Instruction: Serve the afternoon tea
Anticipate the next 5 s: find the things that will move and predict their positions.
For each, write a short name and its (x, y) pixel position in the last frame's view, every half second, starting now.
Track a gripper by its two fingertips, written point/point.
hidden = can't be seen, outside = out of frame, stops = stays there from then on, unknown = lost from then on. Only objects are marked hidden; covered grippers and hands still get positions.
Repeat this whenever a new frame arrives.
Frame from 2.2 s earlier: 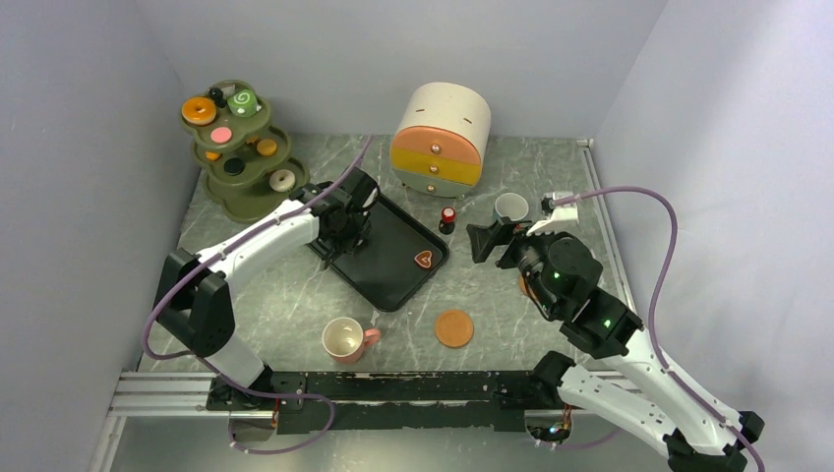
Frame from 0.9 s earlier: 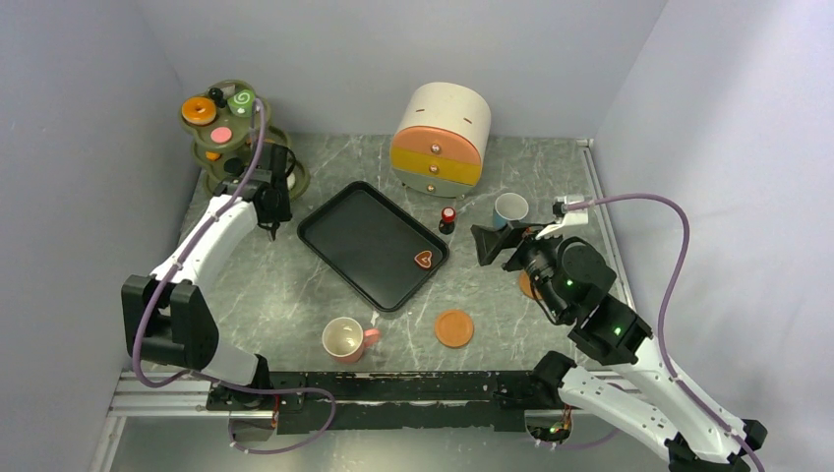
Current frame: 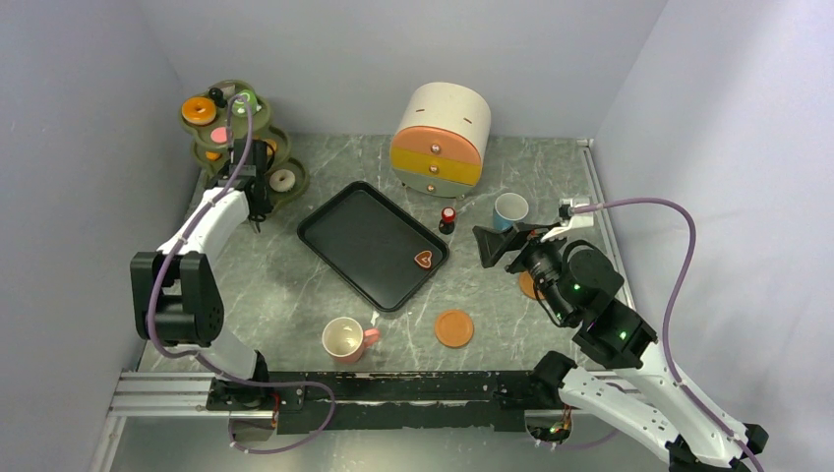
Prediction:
metal tongs: (255, 192) (253, 186) (252, 185) (252, 184) (252, 187) (252, 192) (249, 194) (247, 195) (261, 225) (275, 256) (288, 285)
robot's left gripper: (246, 212)/(258, 210) (241, 205)/(252, 203) (235, 197)/(247, 196) (233, 197)/(252, 196) (237, 200)/(254, 199) (239, 207)/(256, 206) (241, 212)/(256, 211) (239, 211)/(252, 209) (236, 233)/(249, 231) (259, 270)/(271, 267) (288, 293)/(300, 290)

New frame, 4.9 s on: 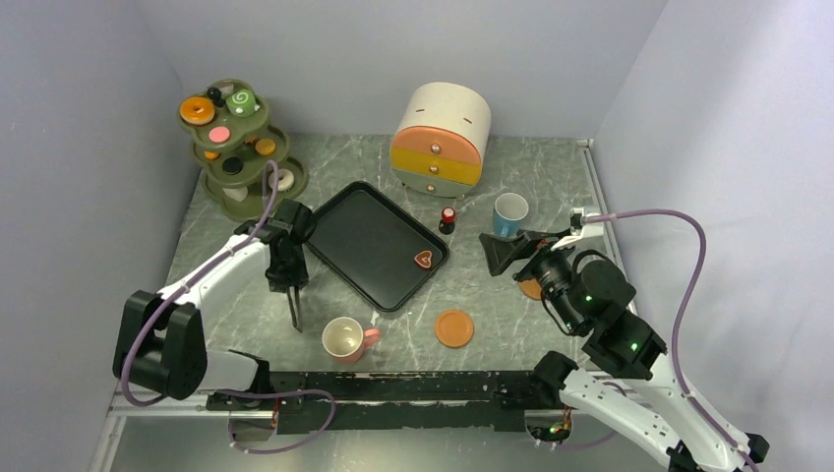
metal tongs: (288, 283) (290, 293) (291, 295) (290, 295) (288, 290) (278, 263) (268, 244) (263, 230) (262, 220) (261, 213) (259, 207)
robot's left gripper: (287, 290)/(300, 287) (284, 303)/(300, 298) (276, 299)/(304, 288) (275, 301)/(304, 287) (279, 301)/(301, 291) (278, 283)/(299, 272) (266, 262)/(283, 251) (253, 244)/(270, 237) (255, 236)/(268, 231) (251, 230)/(264, 226) (247, 225)/(259, 221)

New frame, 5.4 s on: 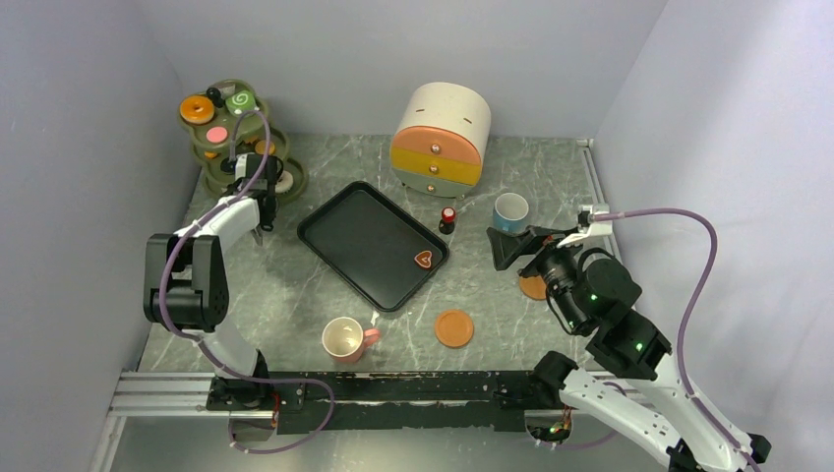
metal tongs: (258, 202) (258, 199) (259, 198) (262, 206) (262, 208) (282, 209) (322, 212) (363, 231) (392, 257) (399, 272) (401, 273)
robot's left gripper: (243, 221)/(255, 218) (239, 213)/(249, 211) (245, 212)/(258, 208) (260, 229)/(273, 227) (266, 229)/(278, 227) (276, 222)/(291, 221) (320, 214)/(335, 217) (363, 232)/(378, 238) (386, 254)/(401, 263) (393, 268)/(409, 278) (393, 271)/(409, 282)
robot's right gripper: (490, 227)/(527, 225) (493, 228)/(530, 227) (494, 228)/(531, 227) (492, 227)/(529, 225) (478, 226)/(516, 224) (469, 224)/(507, 221) (471, 218)/(510, 215) (471, 216)/(511, 212) (476, 215)/(515, 212) stops

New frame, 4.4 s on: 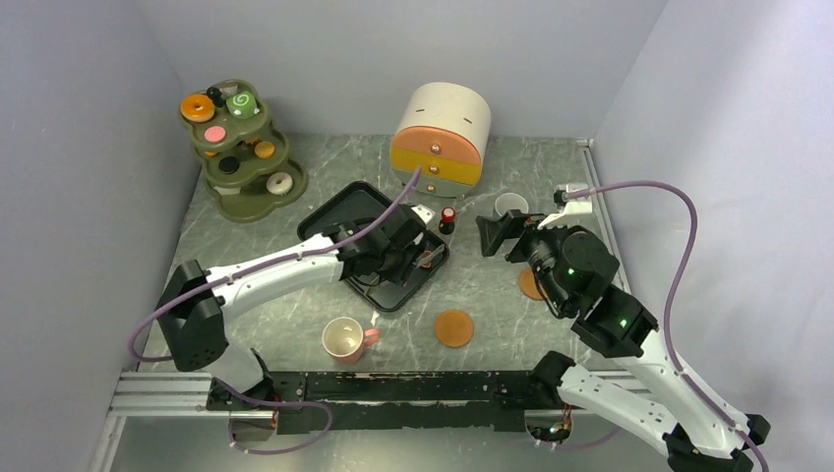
robot's left gripper: (393, 266)/(409, 276) (393, 270)/(409, 281) (392, 274)/(408, 285) (390, 274)/(404, 284) (390, 276)/(404, 286) (391, 278)/(404, 288) (389, 277)/(404, 288) (388, 278)/(403, 288) (386, 279)/(401, 289) (385, 282)/(398, 289) (383, 279)/(394, 284)

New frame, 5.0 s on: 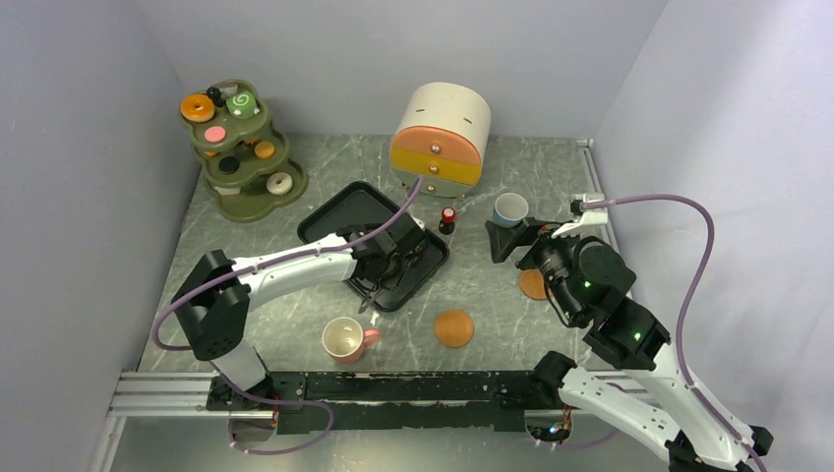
metal tongs: (390, 278) (347, 251) (304, 225) (272, 222) (259, 223) (252, 219) (247, 214) (245, 208) (242, 212) (238, 223) (235, 239)
heart-shaped cookie: (414, 248) hidden hidden hidden hidden hidden hidden hidden hidden (244, 198) (244, 199)
robot's left gripper: (382, 279)/(393, 284) (368, 259)/(379, 264) (307, 221)/(319, 221) (269, 233)/(281, 231) (258, 236)/(270, 233) (250, 231)/(261, 228) (244, 231)/(257, 227) (245, 232)/(261, 226) (239, 229)/(257, 222) (234, 251)/(253, 241) (229, 267)/(244, 256)

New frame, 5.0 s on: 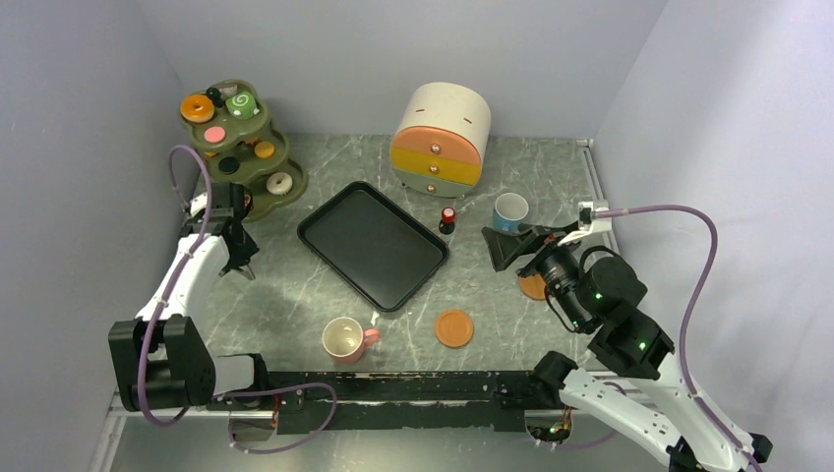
metal tongs: (235, 240) (235, 259) (231, 254) (260, 235) (326, 235) (355, 245) (359, 250) stops
robot's left gripper: (228, 269)/(244, 257) (228, 285)/(244, 272) (225, 283)/(239, 272) (257, 243)/(268, 238) (331, 240)/(343, 240) (344, 253)/(362, 254) (341, 253)/(365, 255) (339, 252)/(365, 254) (348, 238)/(368, 241) (372, 259)/(387, 264) (339, 279)/(354, 281)
robot's right gripper: (485, 227)/(518, 223) (481, 226)/(515, 223) (479, 226)/(513, 223) (479, 226)/(512, 223) (475, 227)/(508, 224) stops

